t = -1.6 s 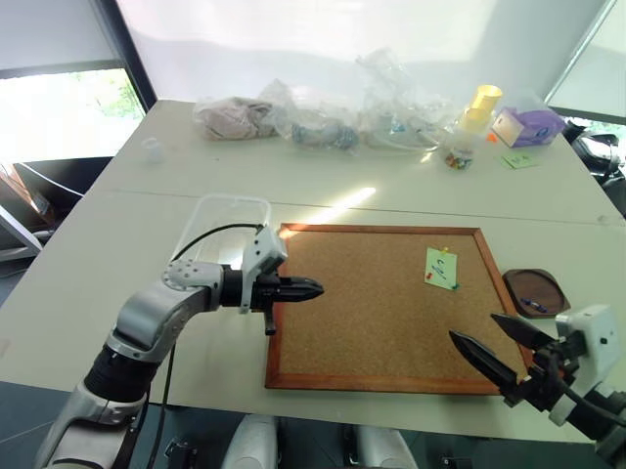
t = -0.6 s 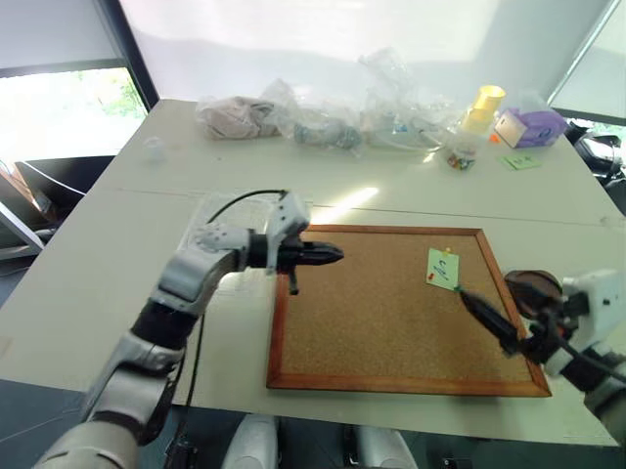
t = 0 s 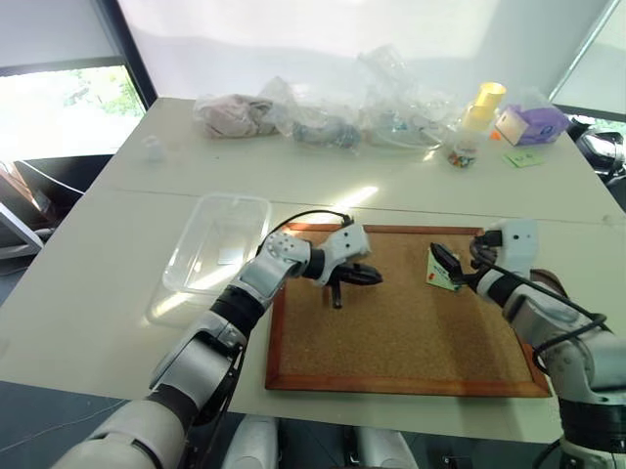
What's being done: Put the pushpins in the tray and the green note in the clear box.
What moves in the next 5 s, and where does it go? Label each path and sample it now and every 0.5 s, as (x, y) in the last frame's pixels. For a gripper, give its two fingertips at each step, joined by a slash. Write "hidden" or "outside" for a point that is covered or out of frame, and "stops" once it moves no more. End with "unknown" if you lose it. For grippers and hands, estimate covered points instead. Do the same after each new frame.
right gripper: (430, 243)/(477, 238) (435, 244)/(466, 241) (440, 245)/(456, 244) (454, 247)/(460, 247) (510, 260)/(515, 259) (539, 273)/(548, 272) (523, 274)/(556, 275) (503, 272)/(550, 274) (440, 287)/(478, 284) (452, 285)/(464, 284) (458, 280)/(462, 280)

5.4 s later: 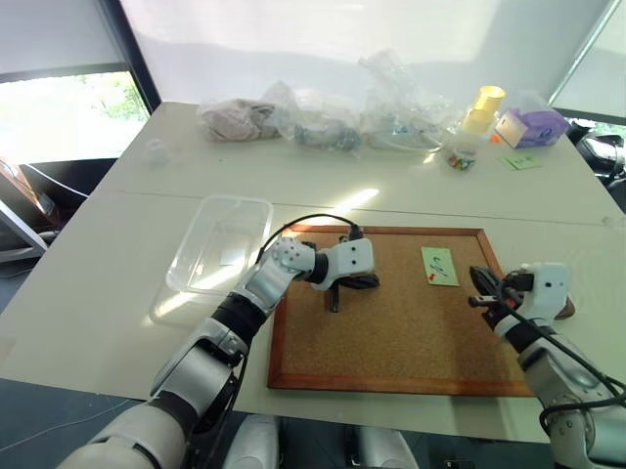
green paper note: (440, 267) (440, 267) (440, 267) (440, 267) (440, 267) (440, 267) (440, 267) (440, 267) (449, 253) (456, 240) (458, 228)
left gripper: (379, 284)/(379, 281) (379, 284)/(379, 281) (379, 284)/(379, 281) (379, 284)/(379, 281) (379, 284)/(379, 281) (379, 284)/(379, 281) (379, 284)/(379, 281) (379, 284)/(379, 281) (380, 284)/(379, 281) (392, 265)/(390, 262) (432, 215)/(425, 218)
right gripper: (471, 267)/(474, 267) (489, 268)/(493, 267) (525, 276)/(531, 275) (530, 279)/(560, 278) (500, 273)/(545, 270) (440, 265)/(485, 261) (415, 272)/(445, 267) (426, 272)/(431, 272) (436, 258)/(441, 258) (442, 247)/(447, 246) (442, 239)/(447, 237)

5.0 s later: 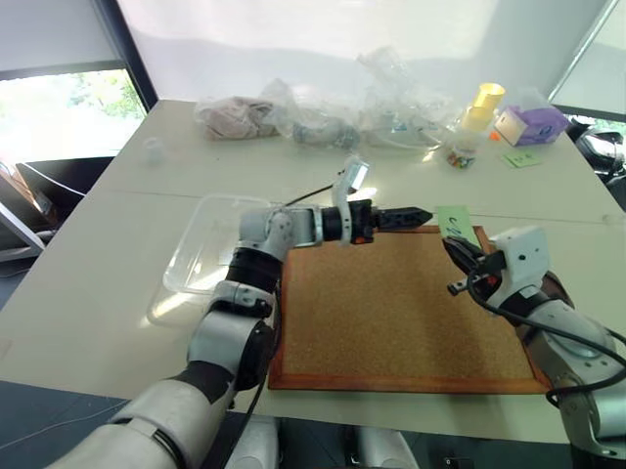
green paper note: (458, 228) (441, 228) (433, 227) (431, 226) (417, 224) (407, 225) (409, 237) (407, 235) (402, 231) hidden hidden
left gripper: (432, 215)/(425, 218) (452, 217)/(440, 222) (445, 226)/(440, 227) (442, 226)/(439, 227) (428, 220)/(425, 220) (419, 223)/(417, 222) (421, 236)/(419, 234) (419, 234)/(417, 232) (386, 230)/(383, 228) (315, 230)/(312, 227) (245, 231)/(240, 227)
right gripper: (442, 239)/(447, 237) (426, 240)/(431, 237) (420, 240)/(424, 237) (421, 236)/(425, 234) (484, 204)/(489, 202) (544, 256)/(549, 255) (546, 278)/(561, 277) (526, 270)/(564, 269) (490, 263)/(536, 259) (422, 268)/(459, 253) (354, 274)/(383, 247)

